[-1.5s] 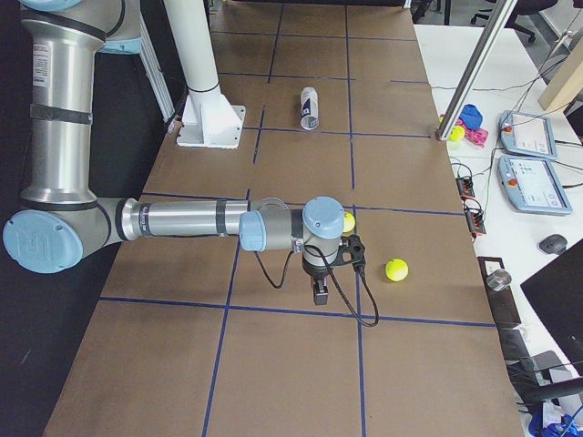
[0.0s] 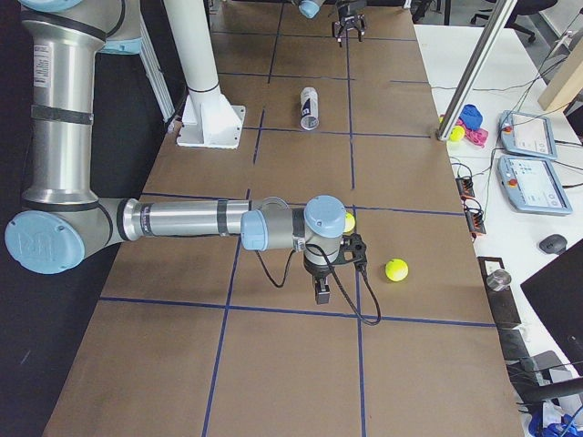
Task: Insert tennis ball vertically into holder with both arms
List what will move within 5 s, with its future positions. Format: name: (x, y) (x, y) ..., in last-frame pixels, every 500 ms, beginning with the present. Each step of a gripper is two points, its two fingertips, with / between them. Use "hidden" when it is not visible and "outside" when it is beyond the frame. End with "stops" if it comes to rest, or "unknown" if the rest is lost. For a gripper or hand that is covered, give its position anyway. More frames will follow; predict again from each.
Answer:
clear tennis ball can: (310, 108) (310, 108) (310, 108) (310, 108) (310, 108) (310, 108) (309, 108) (309, 108) (310, 107) (316, 99) (329, 85)
robot's left gripper: (360, 43)/(342, 49) (343, 78)/(324, 84) (327, 95)/(307, 100) (320, 106)/(301, 110) (319, 111)/(300, 115) (317, 115)/(298, 119) (318, 119)/(299, 123) (318, 120)/(300, 123) (318, 121)/(302, 124) (327, 111)/(311, 115) (340, 91)/(323, 96)

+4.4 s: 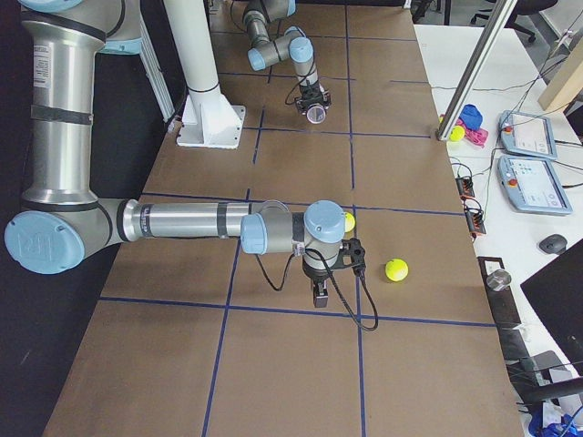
clear tennis ball can: (314, 102) (326, 87) (331, 84) (331, 88) (330, 94) (327, 101) (324, 108) stops
robot's left gripper: (325, 114)/(309, 118) (338, 94)/(320, 99) (344, 81)/(326, 86) (342, 74)/(323, 77) (345, 86)/(327, 89) (337, 95)/(320, 98) stops
robot's right gripper: (313, 270)/(318, 301) (315, 269)/(320, 299) (326, 258)/(334, 287) (328, 254)/(336, 284) (328, 253)/(336, 283) (328, 253)/(336, 283) (330, 252)/(338, 281) (342, 233)/(354, 260) (349, 209)/(360, 233) (349, 206)/(361, 227) (344, 207)/(357, 227)

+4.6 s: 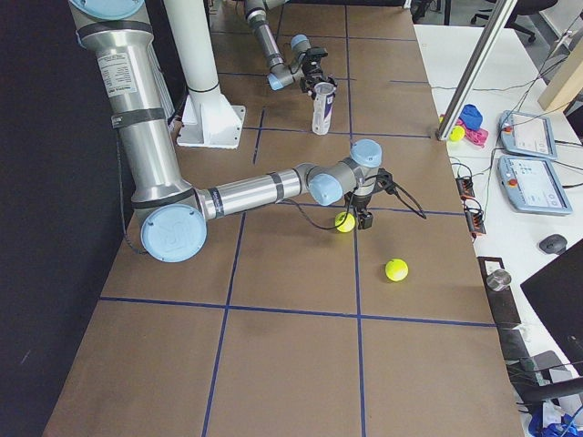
yellow tennis ball: (345, 222) (345, 222) (344, 222) (349, 212) (347, 181) (341, 136) (335, 92) (327, 77) (323, 77) (322, 99) (320, 121)
robot's right gripper: (348, 207)/(360, 227) (343, 208)/(356, 227) (337, 213)/(350, 231) (342, 211)/(351, 224) (353, 175)/(360, 189) (347, 126)/(351, 139) (333, 86)/(333, 99) (322, 70)/(321, 82) (322, 72)/(321, 82) (324, 74)/(323, 87) (325, 73)/(323, 87)

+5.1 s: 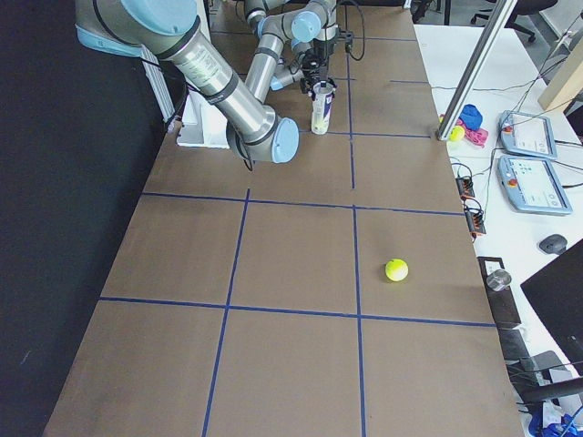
yellow tennis ball: (396, 269) (396, 269) (396, 269) (396, 269) (396, 269) (396, 269) (398, 265) (401, 258) (404, 251) (391, 204) (374, 151)
robot's right gripper: (325, 73)/(324, 87) (338, 83)/(339, 98) (358, 119)/(366, 136) (376, 177)/(391, 196) (391, 232)/(411, 251) (391, 254)/(410, 274) (386, 263)/(405, 282) (387, 264)/(406, 281) (395, 253)/(409, 266) (399, 209)/(409, 222) (368, 146)/(375, 159)

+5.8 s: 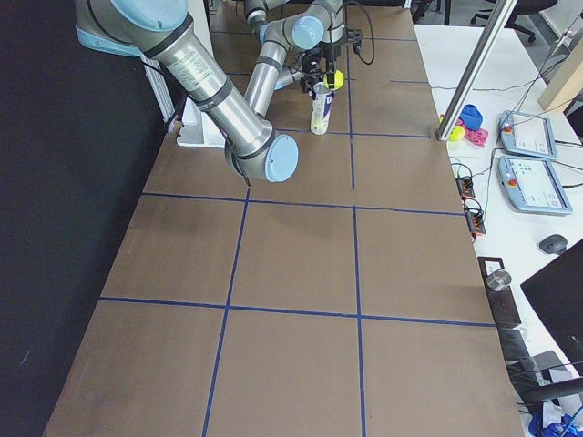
yellow tennis ball: (333, 80) (329, 92) (324, 104) (321, 112) (320, 112) (320, 112) (320, 112) hidden hidden (320, 112) (320, 112)
robot's left gripper: (334, 97)/(317, 100) (334, 97)/(316, 100) (334, 97)/(316, 100) (334, 97)/(316, 100) (336, 95)/(317, 98) (340, 84)/(320, 87) (354, 72)/(336, 78) (375, 65)/(360, 75) (389, 46)/(378, 55) (390, 18)/(380, 27) outside/(369, 5)
robot's right gripper: (333, 78)/(333, 90) (329, 70)/(328, 81) (325, 71)/(324, 82) (325, 68)/(323, 83) (329, 69)/(329, 84) (345, 90)/(350, 105) (362, 125)/(371, 141) (366, 170)/(381, 191) (351, 216)/(367, 240) (323, 252)/(336, 281) (319, 260)/(329, 290)

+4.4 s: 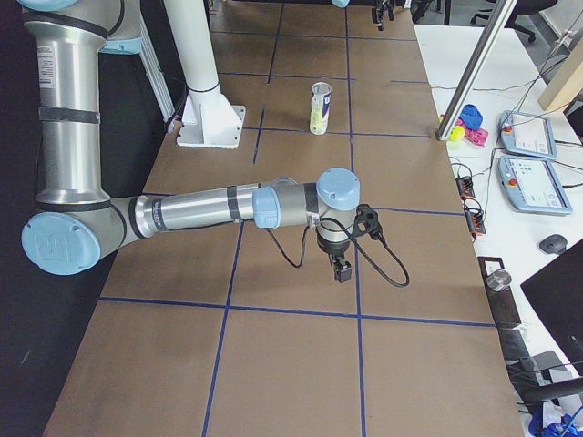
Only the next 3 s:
robot's left gripper: (391, 22)/(381, 32) outside/(372, 8) outside/(348, 2) outside/(333, 2) outside/(324, 3) stops
robot's right gripper: (326, 249)/(340, 277) (319, 259)/(330, 289) (318, 263)/(327, 293) stops

